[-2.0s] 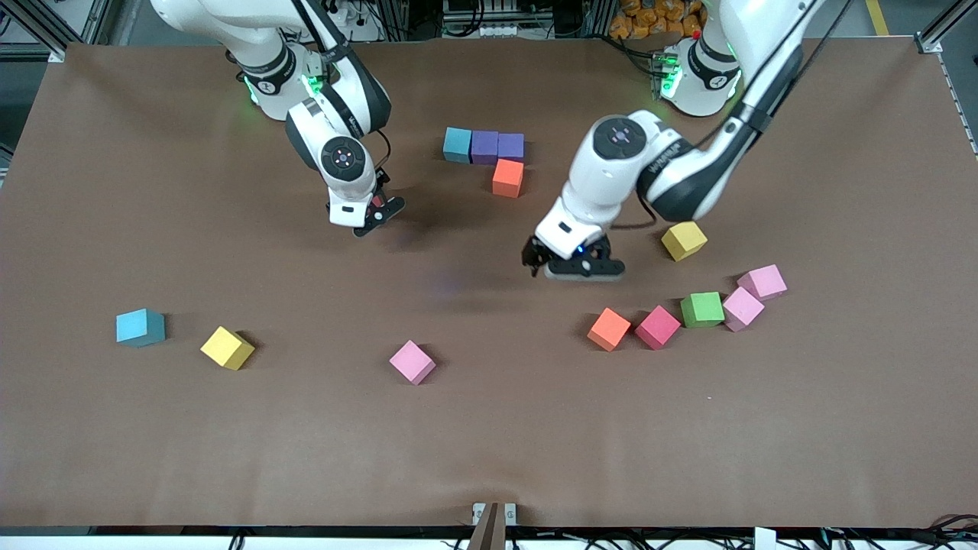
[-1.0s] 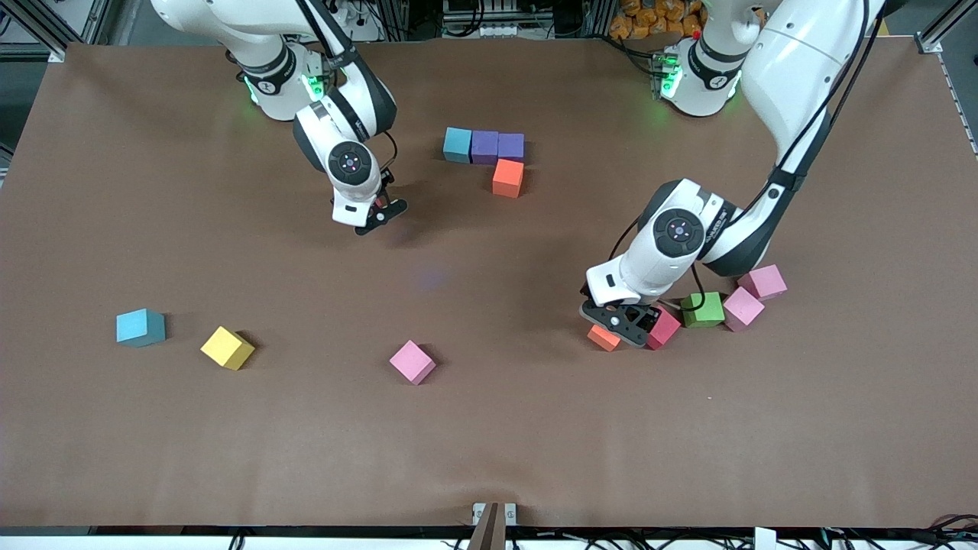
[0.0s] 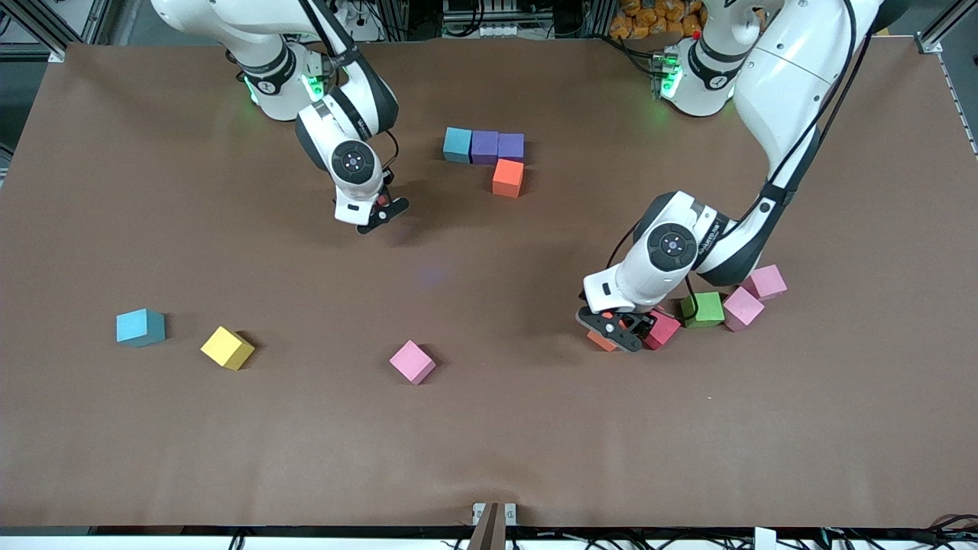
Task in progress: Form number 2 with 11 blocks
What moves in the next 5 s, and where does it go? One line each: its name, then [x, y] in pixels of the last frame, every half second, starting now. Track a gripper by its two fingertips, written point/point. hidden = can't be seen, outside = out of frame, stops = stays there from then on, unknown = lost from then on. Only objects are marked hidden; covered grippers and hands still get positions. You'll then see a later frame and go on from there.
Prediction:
red block 1: [377, 197] [380, 200] [393, 206] [423, 216] [456, 223] [479, 222] [499, 218] [506, 212] [506, 209] stops
orange block: [608, 328] [608, 328] [608, 328] [608, 328] [608, 328] [608, 328] [609, 327] [613, 324] [618, 320] [632, 321] [638, 322]
robot's left gripper: [589, 310]/[626, 332] [590, 311]/[626, 333] [590, 319]/[626, 341] [589, 319]/[626, 342] [585, 316]/[621, 339] [591, 321]/[614, 336] [592, 322]/[612, 336] [598, 323]/[620, 337] [604, 318]/[626, 331] [622, 317]/[646, 332] [624, 318]/[647, 334]
robot's right gripper: [355, 201]/[376, 188] [360, 208]/[381, 197] [379, 214]/[403, 204] [416, 223]/[442, 217] [452, 224]/[477, 221] [471, 220]/[496, 219] [486, 217]/[510, 215] [492, 212]/[516, 209] [490, 209]/[515, 206] stops

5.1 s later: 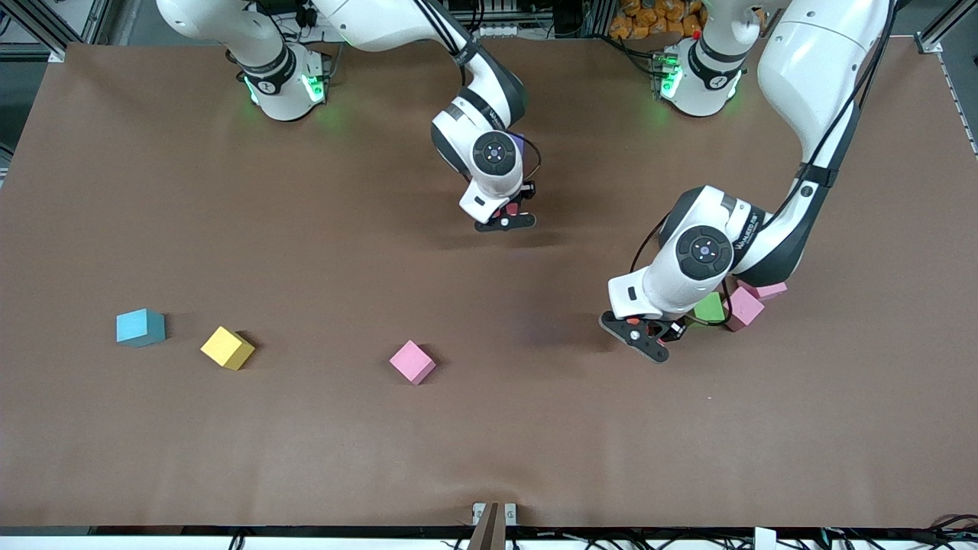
orange block: [637, 322] [631, 319] [631, 319] [629, 319] [618, 316] [585, 303] [558, 287] [505, 247] [471, 209] [458, 209] [458, 205]
robot's left gripper: [623, 318]/[647, 333] [619, 316]/[642, 332] [619, 315]/[642, 331] [619, 315]/[641, 331] [608, 311]/[629, 327] [572, 295]/[594, 308] [545, 280]/[567, 292] [493, 236]/[510, 252] [462, 196]/[472, 215] [452, 196]/[457, 215] [452, 193]/[456, 212]
robot's right gripper: [492, 202]/[516, 199] [492, 202]/[516, 199] [492, 201]/[517, 198] [488, 200]/[522, 195] [487, 200]/[524, 195] [467, 192]/[507, 187] [397, 223]/[439, 226] [317, 275]/[355, 290] [309, 330]/[338, 357] [322, 360]/[350, 388] [336, 375]/[365, 402]

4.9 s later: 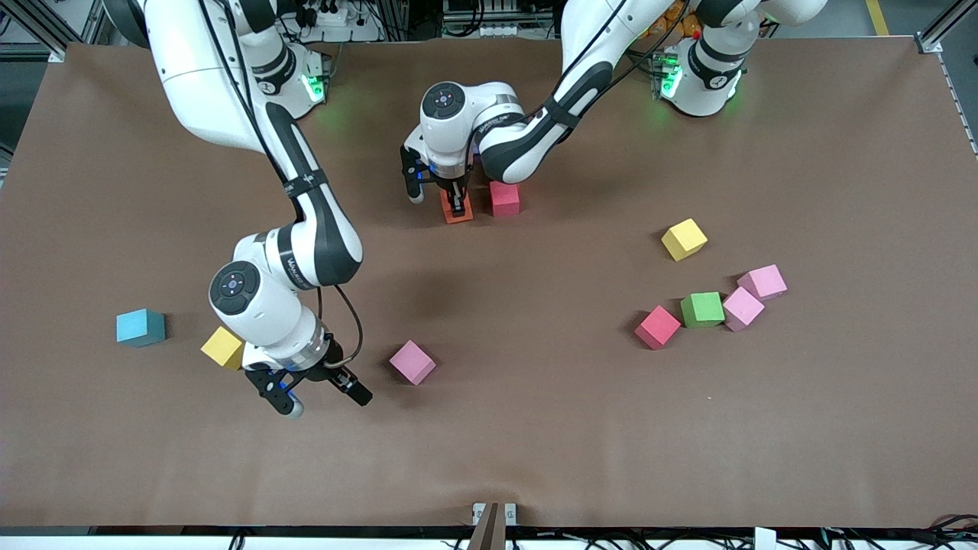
orange block: [457, 206] [460, 202] [465, 201] [470, 200] [474, 199] [476, 199] stops
robot's left gripper: [451, 194]/[456, 213] [455, 188]/[459, 207] [462, 190]/[466, 210] [466, 190]/[469, 209] [470, 189]/[472, 208] [472, 187]/[473, 206] [473, 187]/[474, 206] [472, 184]/[473, 203] stops
robot's right gripper: [337, 374]/[366, 401] [267, 370]/[304, 385] [198, 346]/[239, 354] [195, 334]/[226, 353] [204, 334]/[233, 354] [202, 332]/[230, 353] [199, 332]/[226, 355] [198, 337]/[225, 362] [203, 340]/[230, 364] [206, 339]/[234, 363] [212, 336]/[239, 358]

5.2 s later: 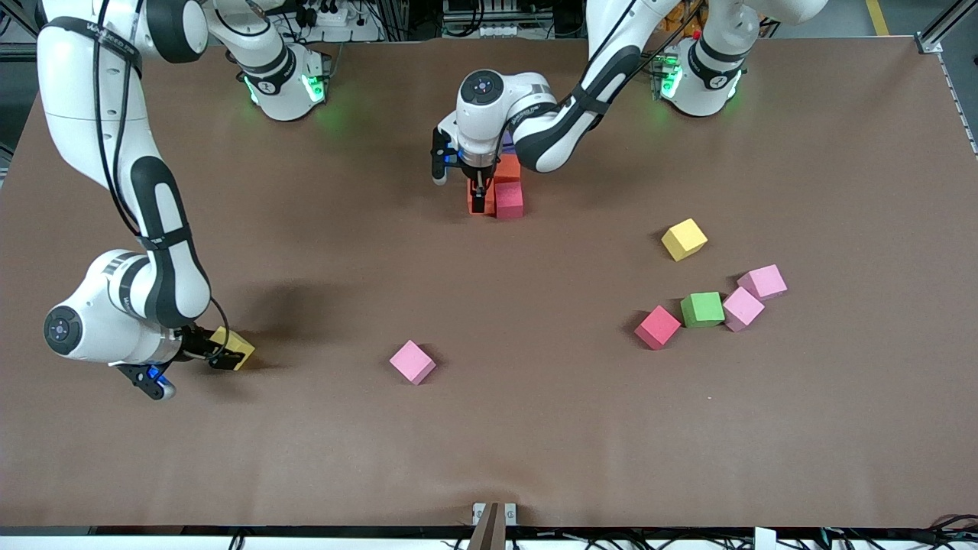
yellow block: [228, 348] [231, 351] [237, 350] [275, 324] [324, 294] [363, 264] [401, 235] [430, 213] [442, 202] [450, 194] [452, 191]
robot's left gripper: [475, 176]/[476, 209] [457, 167]/[463, 201] [499, 213]/[521, 249] [610, 284]/[649, 315] [663, 310]/[706, 329] [659, 319]/[699, 340] [652, 320]/[690, 343] [646, 318]/[684, 342] [644, 315]/[680, 338] [639, 314]/[674, 337] [641, 320]/[663, 335]
robot's right gripper: [214, 337]/[239, 357] [220, 341]/[238, 355] [224, 346]/[247, 354] [262, 325]/[289, 324] [312, 296]/[336, 278] [371, 260]/[386, 236] [398, 239]/[404, 215] [432, 222]/[434, 199] [441, 213]/[443, 191] [449, 204]/[450, 182] [450, 201]/[451, 179]

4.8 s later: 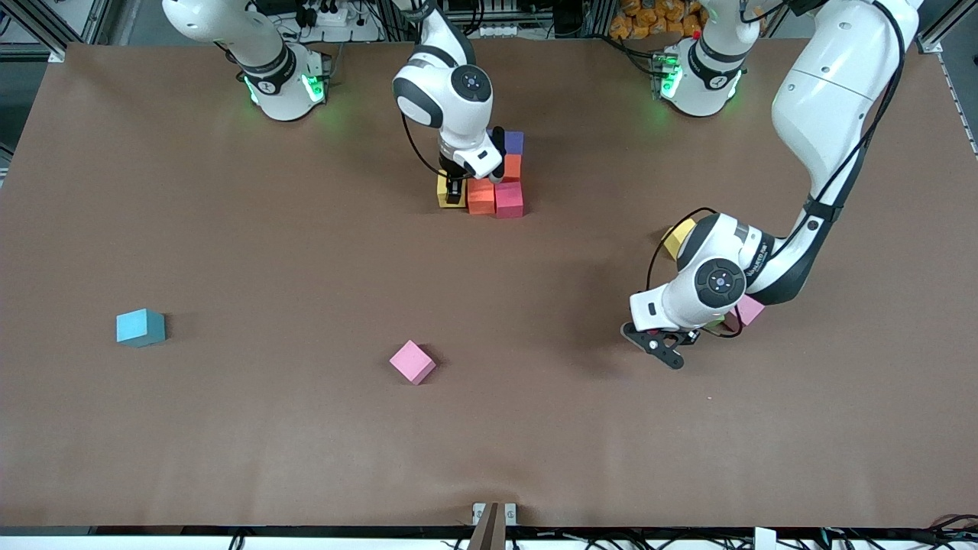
red block 2: hidden hidden hidden hidden [639, 312] [643, 308] [643, 308] [643, 307] [642, 307] [629, 304] [599, 296]
robot's left gripper: [640, 319]/[664, 335] [639, 323]/[662, 338] [618, 318]/[641, 334] [611, 309]/[634, 326] [620, 307]/[645, 323] [627, 301]/[653, 317] [626, 299]/[652, 315] [625, 298]/[651, 315] [624, 298]/[650, 314] [609, 294]/[636, 309] [570, 284]/[597, 295]

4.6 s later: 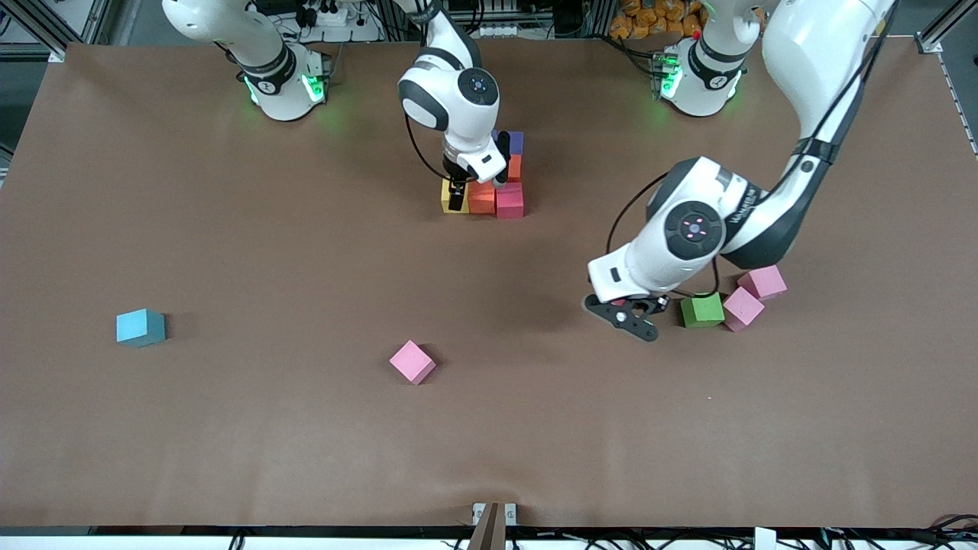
red block 2: [625, 302] [590, 293] [555, 284] [521, 272] [495, 251] [482, 242] [468, 231] [463, 226] stops
robot's left gripper: [602, 292]/[629, 306] [561, 281]/[588, 291] [524, 272]/[551, 277] [491, 269]/[518, 270] [465, 256]/[491, 251] [454, 251]/[480, 247] [450, 242]/[476, 242] [446, 232]/[471, 234] stops
robot's right gripper: [453, 207]/[456, 175] [444, 203]/[449, 169] [401, 203]/[414, 167] [336, 233]/[363, 196] [243, 285]/[286, 255] [136, 319]/[187, 306] [102, 316]/[151, 310] [105, 313]/[150, 302] [100, 317]/[143, 303] [112, 323]/[154, 310] [109, 326]/[150, 312]

